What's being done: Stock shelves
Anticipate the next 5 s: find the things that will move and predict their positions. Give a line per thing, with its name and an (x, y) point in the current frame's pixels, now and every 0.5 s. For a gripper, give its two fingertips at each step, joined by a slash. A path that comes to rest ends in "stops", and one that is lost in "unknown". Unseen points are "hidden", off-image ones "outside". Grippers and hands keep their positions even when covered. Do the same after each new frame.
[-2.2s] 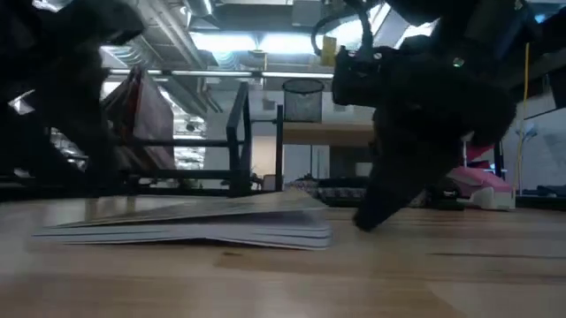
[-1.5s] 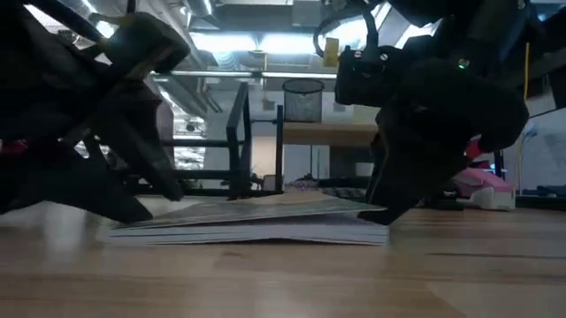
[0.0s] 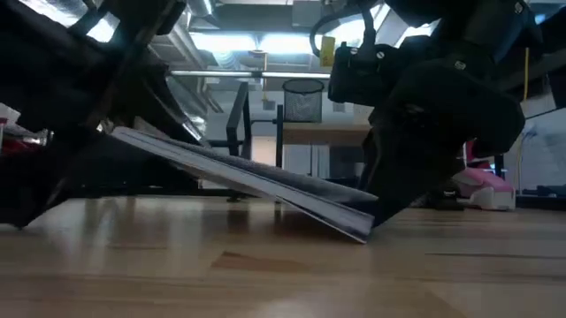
thin picture book: (248, 184) (234, 116) (220, 49) (202, 27) (177, 73) (157, 112) (155, 120) (150, 124) stops
left gripper: (181, 181)/(199, 148) outside outside outside outside (165, 106)/(173, 104) (170, 121)/(178, 119) (161, 124)/(173, 123) (130, 111)/(154, 115) (121, 112)/(148, 110) (137, 67)/(156, 65)
right gripper: (366, 228)/(356, 217) (380, 230)/(369, 217) (394, 232)/(382, 217) (398, 233)/(386, 216) (388, 233)/(375, 214) (379, 233)/(365, 213) (372, 233)/(358, 214) (368, 233)/(355, 214) (367, 233)/(354, 215) (367, 234)/(353, 216) (365, 209)/(348, 194)

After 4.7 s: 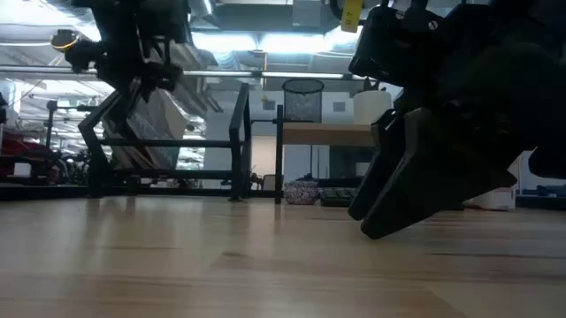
black mesh pen cup: (303, 101) (303, 101) (303, 101) (303, 101) (303, 101) (314, 101) (333, 86) (433, 128) hidden hidden hidden
left gripper: (124, 102)/(146, 101) (146, 44)/(163, 42) (183, 44)/(196, 35) (177, 102)/(195, 98) (180, 110)/(198, 105) (183, 109)/(201, 104) (183, 108)/(200, 103) (180, 104)/(196, 99) (178, 99)/(195, 94) (185, 98)/(202, 91) (185, 98)/(202, 91)
right gripper: (367, 234)/(353, 216) (363, 192)/(344, 179) outside (315, 45)/(320, 44) (305, 89)/(311, 88) (308, 91)/(312, 89) (323, 55)/(329, 53) (428, 81)/(434, 79) outside outside (502, 30)/(511, 28)

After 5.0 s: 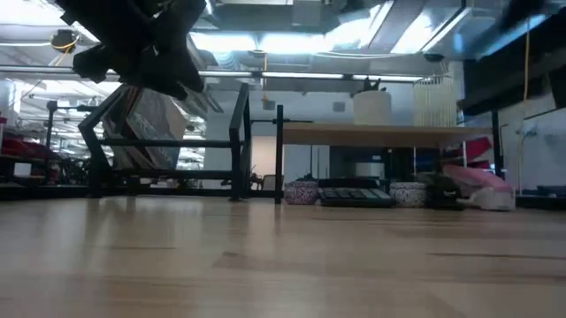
gold wire pen cup: (435, 102) (435, 102) (435, 102) (432, 87) (426, 49) hidden hidden hidden hidden hidden hidden
left gripper: (185, 98)/(202, 91) (185, 103)/(202, 97) (184, 108)/(202, 103) (185, 111)/(202, 106) (187, 110)/(203, 104) (195, 113)/(213, 106) (203, 119)/(221, 110) (212, 123)/(230, 113) (220, 121)/(238, 112) stops
right gripper: (502, 30)/(511, 28) (475, 52)/(482, 50) (449, 74)/(453, 72) (431, 68)/(435, 65) (426, 18)/(431, 16) outside outside outside outside (471, 25)/(479, 25) (411, 76)/(427, 77)

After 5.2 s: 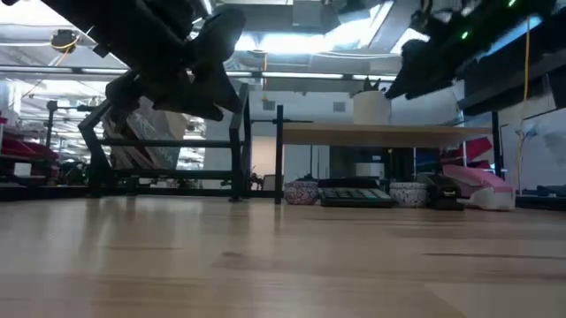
succulent in white pot: (372, 104) (372, 104) (372, 104) (367, 93) (336, 81) (206, 66) (75, 52) (0, 121) (0, 163) stops
left gripper: (222, 119)/(241, 111) (222, 119)/(241, 111) (222, 119)/(241, 111) (222, 119)/(241, 111) (218, 118)/(237, 109) (199, 113)/(218, 100) (181, 107)/(200, 90) outside outside outside outside
right gripper: (386, 97)/(407, 97) (375, 109)/(395, 117) (363, 119)/(386, 121) (355, 102)/(378, 105) (320, 82)/(345, 88) (183, 55)/(214, 70) (45, 28)/(84, 52) (0, 100)/(13, 114) (0, 172)/(12, 175) (0, 137)/(9, 150) (0, 119)/(14, 131)

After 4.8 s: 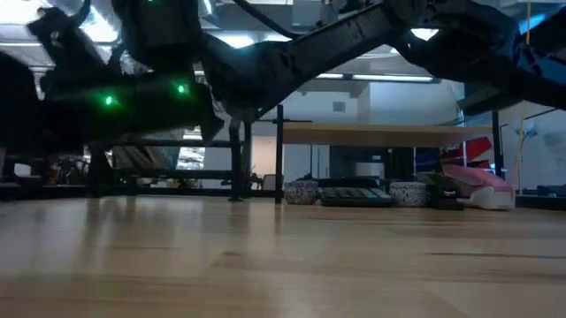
black stapler: (441, 192) (441, 192) (441, 192) (441, 192) (441, 192) (441, 192) (441, 192) (441, 192) (441, 192) (462, 170) (482, 148)
right gripper: (0, 137)/(9, 150) (0, 93)/(22, 102) (138, 110)/(155, 112) (288, 133)/(301, 131) (404, 173)/(417, 171) (431, 201)/(455, 202) (433, 197)/(474, 204) (434, 199)/(471, 205) (435, 203)/(463, 205) (460, 171)/(479, 176) (485, 140)/(495, 147)

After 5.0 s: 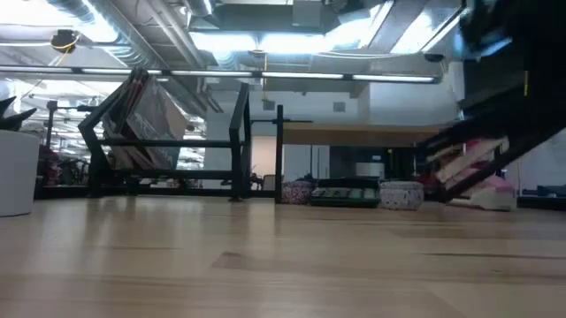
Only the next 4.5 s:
black stapler: (482, 148) (293, 122) (136, 107) (109, 134) (82, 162) (60, 184) stops
right gripper: (485, 140)/(495, 147) (300, 127)/(310, 125) (145, 122)/(154, 113) (110, 147)/(122, 140) (74, 172)/(90, 166) (46, 181)/(69, 178) (47, 124)/(93, 131) (203, 134)/(218, 133) (306, 156)/(317, 153) (409, 177)/(417, 173)

